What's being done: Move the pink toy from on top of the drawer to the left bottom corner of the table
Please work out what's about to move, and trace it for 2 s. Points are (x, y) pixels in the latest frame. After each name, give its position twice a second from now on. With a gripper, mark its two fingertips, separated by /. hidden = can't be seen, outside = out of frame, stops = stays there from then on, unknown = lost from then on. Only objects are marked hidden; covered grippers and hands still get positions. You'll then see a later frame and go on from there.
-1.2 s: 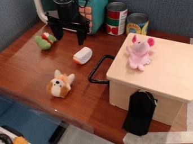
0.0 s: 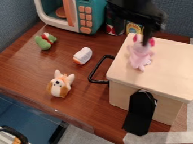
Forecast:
pink plush mouse: (141, 53) (131, 48) (121, 43) (83, 41) (37, 52)
black robot gripper: (118, 34)/(145, 45) (114, 35)/(135, 42) (109, 37)/(125, 39) (72, 39)/(85, 39) (27, 52)/(38, 53)

